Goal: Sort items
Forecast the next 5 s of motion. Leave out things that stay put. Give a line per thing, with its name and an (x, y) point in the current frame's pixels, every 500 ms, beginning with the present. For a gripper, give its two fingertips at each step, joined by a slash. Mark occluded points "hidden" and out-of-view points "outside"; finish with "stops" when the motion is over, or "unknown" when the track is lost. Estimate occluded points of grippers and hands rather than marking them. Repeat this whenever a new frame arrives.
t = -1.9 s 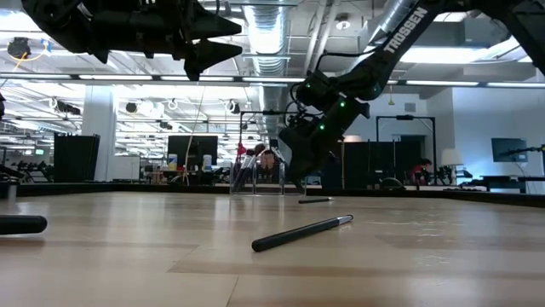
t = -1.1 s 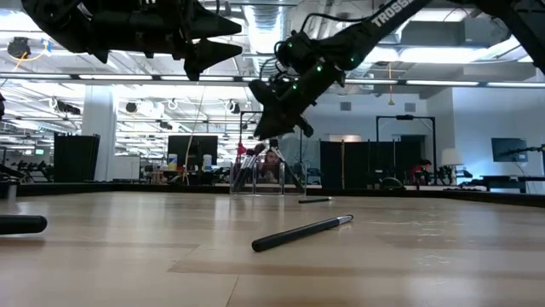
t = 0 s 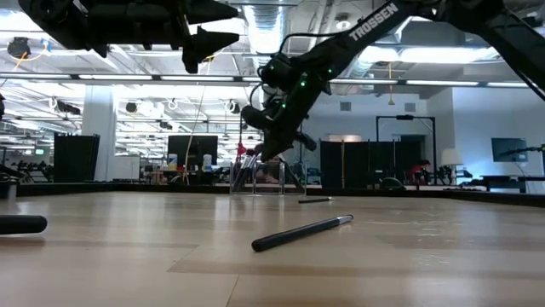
thin black makeup brush: (316, 200) (316, 200) (316, 200) (316, 200) (316, 200) (316, 200) (316, 200) (316, 200) (316, 200) (299, 199) (287, 199)
robot's left gripper: (239, 36)/(238, 14) (239, 36)/(237, 14) (239, 36)/(237, 14) (239, 38)/(238, 16) (239, 43)/(238, 22) (240, 50)/(240, 29) (279, 93)/(286, 80) (309, 119)/(321, 113) (318, 160)/(333, 158) (305, 196)/(320, 198) (300, 196)/(310, 199)
robot's right gripper: (261, 162)/(261, 162) (265, 170)/(265, 170) (264, 164)/(264, 164) (261, 164)/(261, 164) (298, 139)/(298, 139) (358, 149)/(358, 149) (366, 134)/(366, 134) (383, 63)/(383, 63) (393, 52)/(393, 52) (390, 49)/(390, 49) (388, 45)/(388, 45)

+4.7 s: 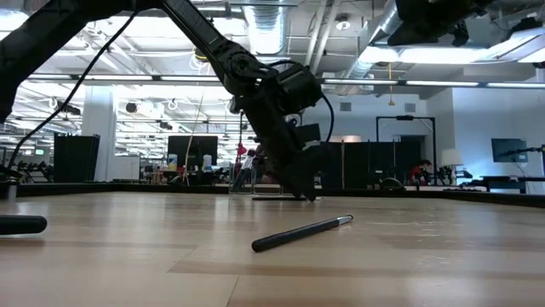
thin black makeup brush: (287, 199) (287, 199) (288, 190) (283, 137) (266, 82) (266, 64) (266, 58) (267, 62) (274, 81) (281, 100) (286, 121)
robot's left gripper: (298, 195)/(310, 199) (298, 201)/(306, 204) (298, 203)/(299, 203) (293, 125)/(293, 125) (276, 59)/(276, 59) (272, 42)/(272, 42) (273, 39)/(273, 38) (273, 38)/(273, 38) (273, 39)/(273, 38) (266, 58)/(265, 46) (252, 56)/(251, 39)
robot's right gripper: (388, 44)/(388, 44) (388, 46)/(388, 46) (388, 46)/(388, 46) (368, 81)/(368, 81) (310, 78)/(312, 86) (271, 73)/(273, 85) (266, 65)/(265, 76) (265, 50)/(265, 62) (265, 51)/(265, 53) (267, 72)/(268, 72) (290, 116)/(290, 117)

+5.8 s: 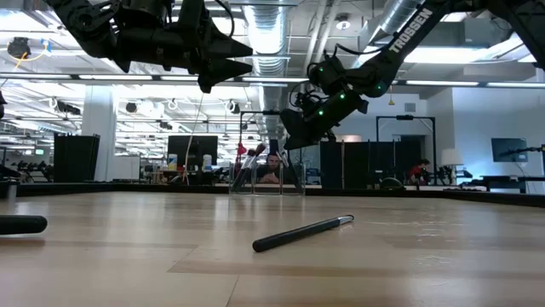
thin black makeup brush: (289, 159) (290, 167) stops
thick black makeup brush: (15, 225) (15, 225) (15, 225) (15, 225) (15, 225) (15, 225) (15, 225) (15, 225) (15, 225) (22, 217) (106, 138)
robot's left gripper: (252, 67)/(252, 52) (252, 67)/(252, 52) (250, 77)/(250, 62) (248, 79)/(245, 60) (180, 127)/(167, 102) (106, 132)/(82, 102) (43, 145)/outside outside outside (5, 230)/outside (45, 224)/(33, 226)
robot's right gripper: (285, 149)/(285, 149) (286, 154)/(291, 155) (290, 134)/(295, 136) (310, 100)/(314, 104) (340, 105)/(343, 108) (334, 97)/(337, 102) (338, 98)/(341, 102) stops

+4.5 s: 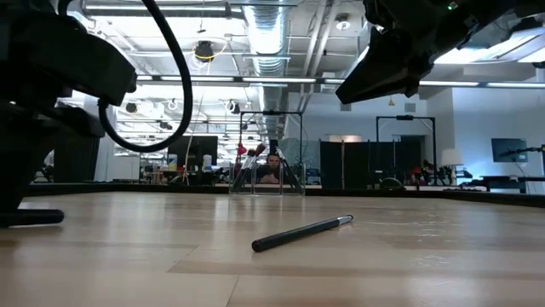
thick black makeup brush: (22, 217) (106, 138) (190, 59) (223, 20) (241, 13) (248, 20) (254, 22) (254, 21) (252, 18) (253, 24) (285, 13)
robot's left gripper: (5, 230)/outside (45, 224)/(33, 226) (210, 71)/(208, 70) outside outside (253, 17)/(252, 24) (259, 18)/(258, 26) (259, 18)/(258, 25) (255, 13)/(253, 21) (254, 20)/(252, 30) (263, 26)/(263, 29)
robot's right gripper: (338, 96)/(341, 101) (340, 95)/(342, 101) (332, 100)/(335, 105) (321, 17)/(320, 32) (290, 0)/(288, 16) (274, 9)/(275, 44) (274, 22)/(276, 53) (260, 13)/(263, 48) outside/(229, 34) (231, 7)/(231, 13) outside

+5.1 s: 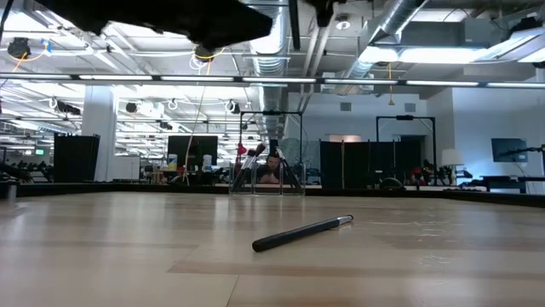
thick black makeup brush: (293, 10) (284, 7) (275, 10) (277, 13) (274, 28) (257, 63) (242, 92) (239, 109) (238, 117) (237, 123) (243, 146)
robot's left gripper: (269, 29)/(271, 23) outside outside outside (292, 21)/(293, 18) (272, 64)/(273, 62) (243, 93)/(245, 92) (250, 110)/(253, 109) (241, 120)/(244, 120) (243, 120)/(245, 119) (249, 145)/(252, 144)

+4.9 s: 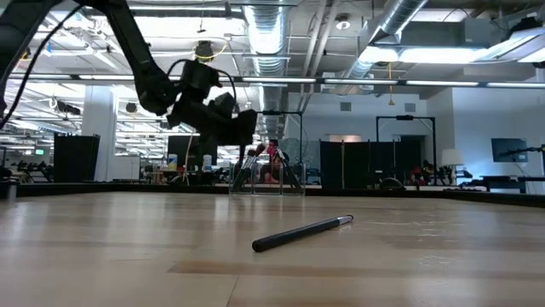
thick black makeup brush: (244, 143) (241, 159) (247, 167) stops
black makeup brush with silver tip: (303, 233) (303, 233) (303, 233) (303, 233) (303, 233) (303, 233) (303, 233) (303, 233) (333, 234) (363, 236) (393, 237)
robot's left gripper: (250, 141)/(252, 141) (245, 157)/(248, 157) (244, 153)/(252, 151) (249, 106)/(255, 101) (238, 64)/(240, 58) (226, 39)/(226, 31) (215, 19)/(215, 11) (211, 16)/(212, 9) stops
robot's right gripper: outside outside outside (311, 5)/(314, 17) (278, 78)/(285, 92) (281, 120)/(303, 136) (324, 170)/(352, 178) (331, 181)/(362, 187) (323, 182)/(356, 190) (330, 226)/(363, 229) (357, 231)/(376, 231)

